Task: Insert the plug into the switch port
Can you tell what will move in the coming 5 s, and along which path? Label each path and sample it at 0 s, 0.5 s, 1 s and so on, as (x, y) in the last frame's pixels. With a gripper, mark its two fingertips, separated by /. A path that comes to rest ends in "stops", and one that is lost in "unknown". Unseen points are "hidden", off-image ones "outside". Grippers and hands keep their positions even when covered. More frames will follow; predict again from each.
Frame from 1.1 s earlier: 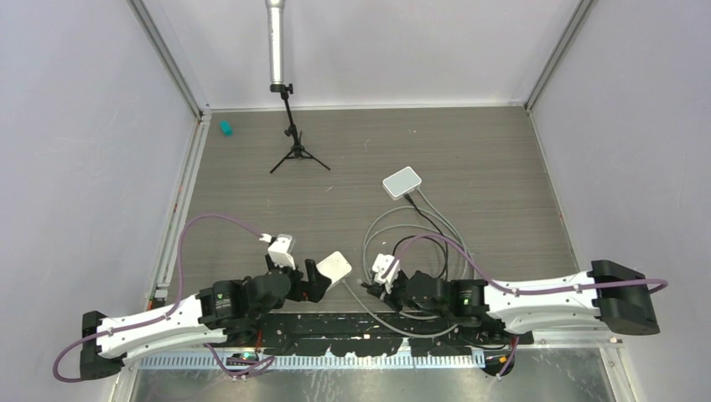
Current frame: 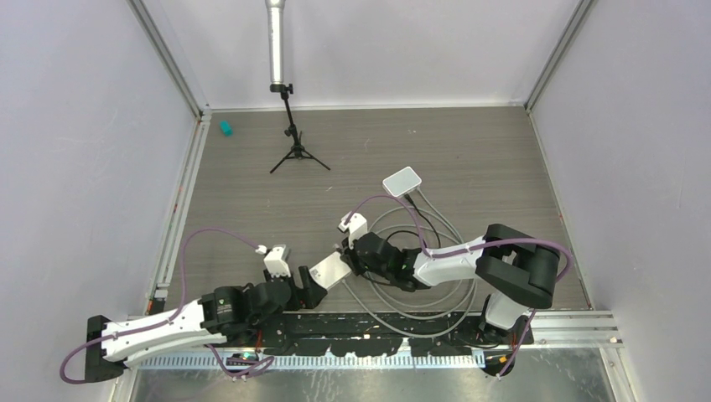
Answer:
white network switch box: (329, 271) (330, 268) (332, 265) (334, 263) (335, 260) (337, 257) (339, 254) (340, 252) (342, 249) (343, 247) hidden
robot's left gripper: (302, 290)/(325, 290) (305, 287)/(329, 286) (313, 282)/(336, 279) (319, 279)/(342, 275) (322, 276)/(347, 277) (331, 263)/(356, 267) (337, 257)/(363, 262) (333, 253)/(360, 259) (331, 257)/(359, 263) (328, 254)/(357, 257) (331, 255)/(355, 257)
robot's right gripper: (344, 255)/(345, 255) (349, 247)/(349, 247) (348, 246)/(349, 246) (347, 244)/(347, 244) (347, 243)/(347, 243) (349, 240)/(349, 240) (343, 262)/(343, 262) (342, 273)/(342, 273) (363, 257)/(364, 257) (379, 247)/(380, 247) (387, 238)/(388, 238)

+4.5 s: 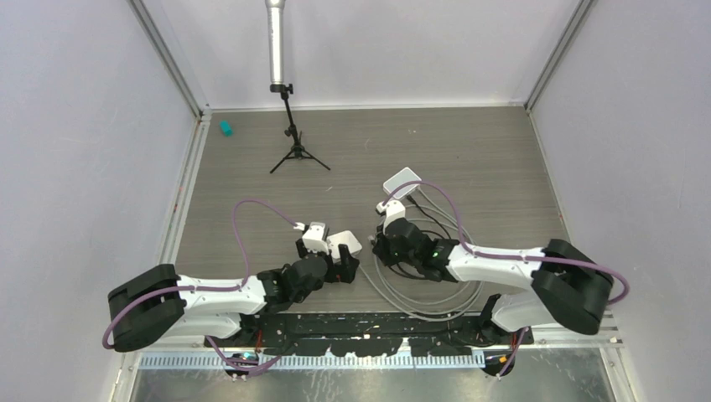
robot's left gripper: (329, 254)/(357, 258) (330, 255)/(355, 257) (334, 256)/(357, 258) (332, 253)/(355, 256) (336, 246)/(357, 251) (332, 247)/(354, 252) (336, 246)/(358, 252) (335, 242)/(356, 249) (334, 240)/(355, 248) (331, 239)/(350, 246) (331, 237)/(349, 243)
robot's right gripper: (377, 249)/(378, 249) (388, 238)/(388, 238) (373, 234)/(374, 234) (361, 231)/(361, 231) (346, 244)/(347, 244) (339, 258)/(339, 257) (346, 250)/(346, 249) (346, 248)/(346, 248) (338, 255)/(338, 255) (341, 253)/(341, 253) (349, 252)/(349, 252)

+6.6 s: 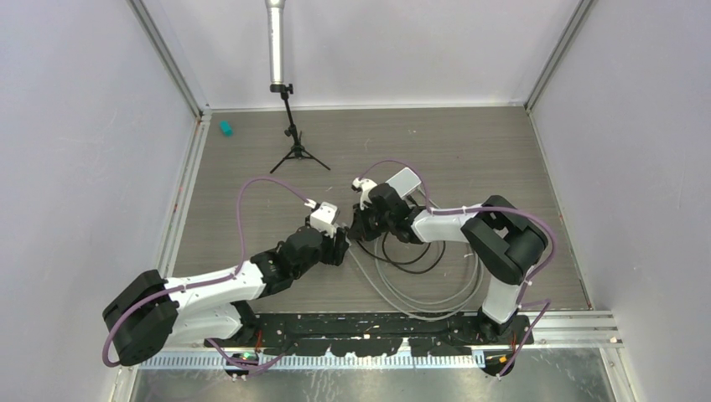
white network switch box: hidden hidden hidden hidden hidden hidden hidden (332, 245) (315, 274) (309, 278) (310, 277)
robot's left gripper: (331, 235)/(348, 243) (329, 233)/(346, 241) (332, 231)/(348, 239) (337, 229)/(353, 235) (341, 228)/(359, 237) (336, 224)/(357, 234) (336, 226)/(354, 236) (333, 224)/(351, 234) (332, 233)/(348, 242) (302, 231)/(332, 233) (275, 280)/(303, 267)
robot's right gripper: (350, 235)/(350, 235) (336, 239)/(336, 239) (336, 247)/(336, 247) (350, 241)/(350, 241) (359, 235)/(359, 235) (355, 223)/(355, 223) (348, 228)/(348, 228) (331, 232)/(331, 232) (326, 239)/(326, 239) (340, 232)/(341, 231) (328, 255)/(328, 254)

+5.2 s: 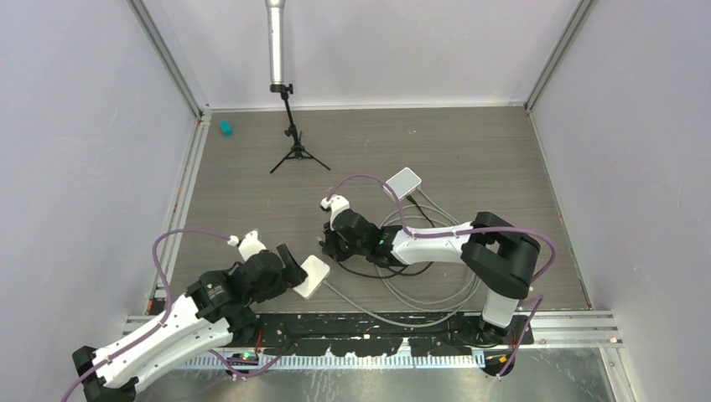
white network switch box: (310, 276) (314, 274) (318, 272) (319, 267) (321, 263) (323, 261) (325, 258) (325, 257) (325, 256) (326, 253) (327, 249)
robot's left gripper: (279, 286)/(305, 273) (291, 293)/(315, 280) (301, 287)/(324, 274) (308, 281)/(330, 270) (306, 281)/(329, 271) (305, 281)/(328, 271) (308, 277)/(332, 267) (310, 275)/(333, 265) (309, 272)/(334, 263) (309, 268)/(334, 261) (311, 259)/(338, 253)
robot's right gripper: (326, 250)/(326, 250) (325, 259)/(326, 258) (332, 254)/(332, 253) (332, 254)/(332, 253) (330, 249)/(330, 248) (335, 245)/(335, 245) (334, 239)/(334, 239) (335, 237)/(336, 237) stops

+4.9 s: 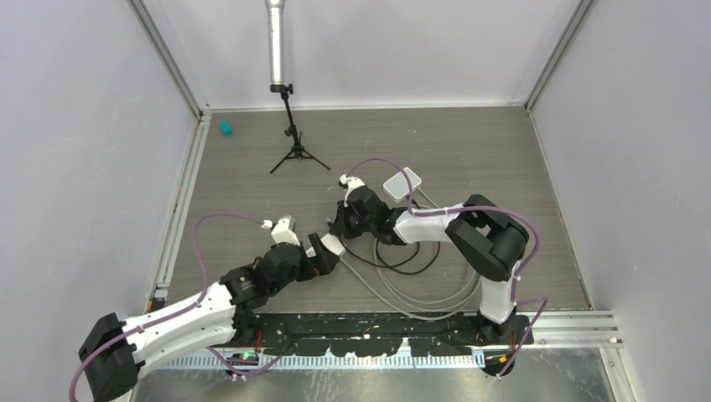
white network switch box: (327, 250) (329, 246) (332, 244) (325, 259) (320, 268) (320, 266) stops
black cable with plug: (394, 241) (395, 241) (397, 241) (402, 242) (406, 243) (410, 241) stops
robot's left gripper: (311, 261)/(337, 255) (313, 259)/(341, 253) (324, 236)/(351, 231) (333, 230)/(361, 227) (298, 242)/(331, 235) (276, 261)/(307, 249) (276, 262)/(306, 250) (280, 260)/(309, 251) (282, 260)/(311, 252) (295, 238)/(321, 239) (317, 215)/(334, 238)
robot's right gripper: (335, 234)/(335, 233) (335, 231)/(335, 231) (338, 233)/(338, 233) (336, 246)/(336, 246) (365, 239)/(384, 235) (353, 288)/(368, 271) (349, 278)/(364, 263) (364, 246)/(379, 237) (371, 248)/(372, 247) (377, 242)/(377, 242) (379, 252)/(379, 252)

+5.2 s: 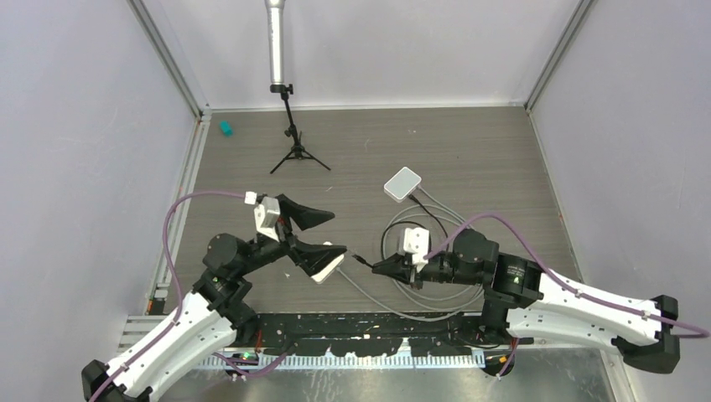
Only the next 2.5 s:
robot's left gripper: (333, 214)/(345, 245) (335, 232)/(336, 276) (338, 230)/(338, 276) (335, 233)/(335, 279) (331, 243)/(330, 280) (332, 244)/(332, 278)
robot's right gripper: (373, 266)/(373, 266) (373, 252)/(373, 252) (361, 250)/(361, 250) (349, 259)/(349, 259) stops

